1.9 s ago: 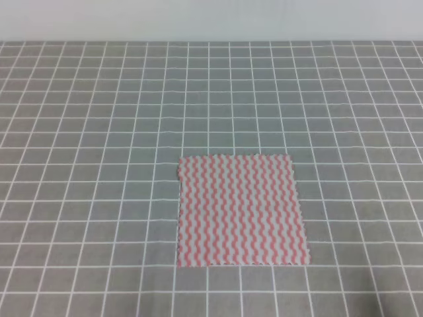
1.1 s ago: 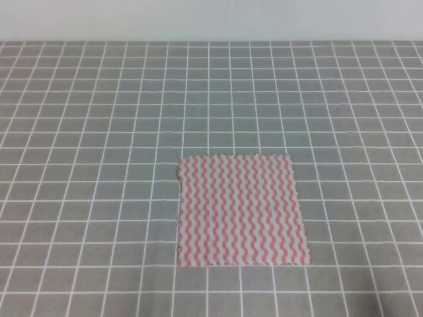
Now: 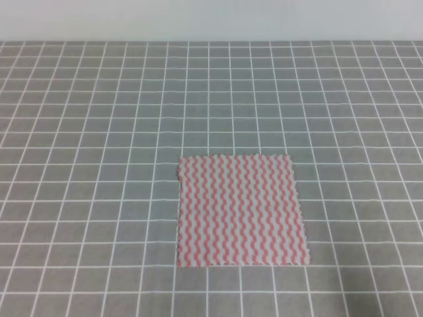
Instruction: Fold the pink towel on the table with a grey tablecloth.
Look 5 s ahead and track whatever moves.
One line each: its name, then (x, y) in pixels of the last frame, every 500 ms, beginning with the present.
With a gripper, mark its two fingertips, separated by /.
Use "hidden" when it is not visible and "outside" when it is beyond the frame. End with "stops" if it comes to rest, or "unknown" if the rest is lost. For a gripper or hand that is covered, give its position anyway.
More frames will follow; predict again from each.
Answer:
left gripper: outside (9, 263)/(3, 313) (69, 232)/(63, 269) (108, 228)/(101, 262) (147, 224)/(139, 256) (162, 223)/(155, 254) (162, 222)/(155, 254) (162, 222)/(154, 255) (165, 224)/(152, 268) (168, 226)/(149, 281) (173, 227)/(156, 285)
right gripper: outside outside (422, 242)/(419, 252) (370, 240)/(367, 253) (319, 239)/(315, 254) (298, 239)/(296, 257) (295, 237)/(296, 257) (290, 229)/(291, 250) (286, 220)/(289, 238) (283, 210)/(287, 226) (279, 201)/(284, 215)

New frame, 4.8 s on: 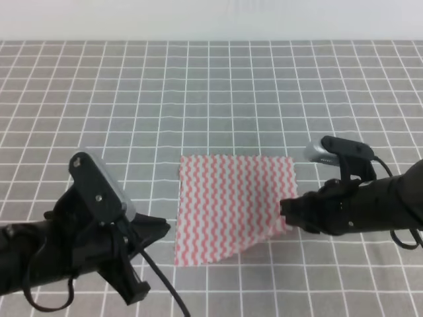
pink and white zigzag towel: (235, 205) (234, 203) (234, 201) (234, 199) (234, 198) (235, 197) (235, 195) (238, 191) (239, 188) (239, 186) (239, 184)
left gripper: (169, 227)/(148, 289) (179, 227)/(169, 279) (188, 228)/(190, 269) (193, 230)/(202, 261) (192, 233)/(199, 255) (191, 235)/(196, 250) (188, 234)/(191, 243) (188, 208)/(190, 214) (191, 190)/(192, 195) (191, 187)/(192, 191) (191, 184)/(191, 188)
right gripper: (281, 204)/(286, 219) (276, 195)/(282, 210) (272, 186)/(278, 201) (269, 180)/(276, 195) (268, 178)/(275, 193) (267, 176)/(274, 191) (267, 175)/(274, 190) (267, 177)/(274, 192) (268, 175)/(277, 190) (271, 170)/(281, 184) (275, 163)/(285, 178)

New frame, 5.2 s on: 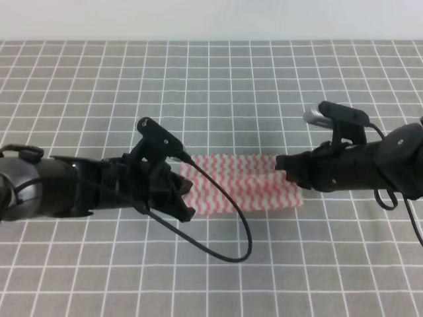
left gripper: (191, 182)/(191, 187) (190, 180)/(190, 185) (189, 177)/(188, 182) (189, 174)/(187, 179) (186, 172)/(185, 177) (187, 170)/(186, 174) (189, 165)/(187, 170) (196, 168)/(194, 173) (198, 150)/(196, 155) (194, 145)/(192, 151) (196, 139)/(200, 160)
right gripper: (276, 160)/(286, 175) (277, 160)/(287, 175) (278, 159)/(287, 176) (277, 155)/(287, 171) stops

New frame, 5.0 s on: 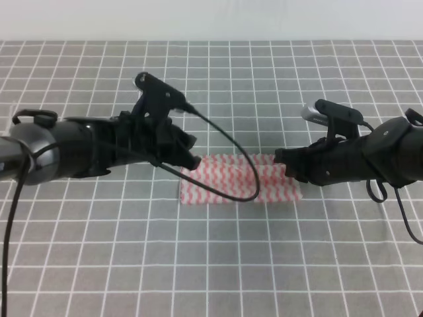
left gripper: (196, 139)/(200, 160) (206, 161)/(207, 176) (217, 184)/(213, 192) (217, 184)/(213, 192) (217, 184)/(213, 192) (217, 184)/(213, 192) (217, 184)/(213, 192) (209, 135)/(209, 158) (211, 160)/(211, 175) (209, 193)/(209, 203) (205, 175)/(204, 184)
right gripper: (275, 155)/(286, 172) (274, 152)/(284, 169) (273, 149)/(282, 166) (276, 134)/(285, 150) (265, 132)/(271, 149) (260, 139)/(269, 157) (262, 145)/(273, 160) (258, 128)/(265, 141) (264, 141)/(271, 162) (260, 158)/(270, 182) (261, 154)/(271, 178)

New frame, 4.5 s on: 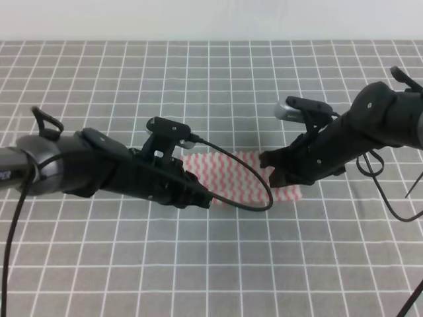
pink and white zigzag towel: (239, 178) (239, 178) (239, 178) (239, 178) (239, 178) (239, 178) (239, 178) (239, 178) (239, 178) (237, 176) (231, 175)
left gripper: (209, 193)/(209, 203) (205, 175)/(204, 184) (201, 158)/(200, 165) (197, 154)/(197, 161) (194, 159)/(194, 167) (191, 164)/(192, 173) (191, 166)/(192, 176) stops
right gripper: (260, 158)/(270, 182) (261, 154)/(271, 178) (262, 150)/(272, 173) (265, 147)/(275, 171) (270, 146)/(279, 171) (276, 145)/(283, 171) (276, 145)/(282, 172) (276, 145)/(281, 173) (277, 145)/(286, 175) (270, 133)/(278, 164) (260, 123)/(263, 155)

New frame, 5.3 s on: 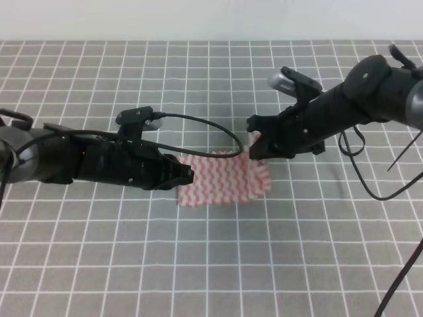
pink and white zigzag towel: (224, 175) (223, 175) (221, 175) (216, 176) (212, 177) (212, 177) (211, 178) stops
left gripper: (192, 170)/(192, 179) (192, 170)/(192, 179) (192, 170)/(192, 180) (192, 174)/(192, 184) (191, 175)/(191, 184) (189, 173)/(189, 182) (187, 171)/(187, 179) (184, 174)/(184, 183) stops
right gripper: (248, 124)/(251, 155) (245, 124)/(248, 154) (241, 124)/(245, 153) (224, 123)/(227, 153) (213, 124)/(216, 154) (208, 128)/(211, 157) (203, 131)/(206, 160) (199, 129)/(202, 158) (194, 130)/(197, 159) (192, 131)/(194, 159) (190, 133)/(194, 161)

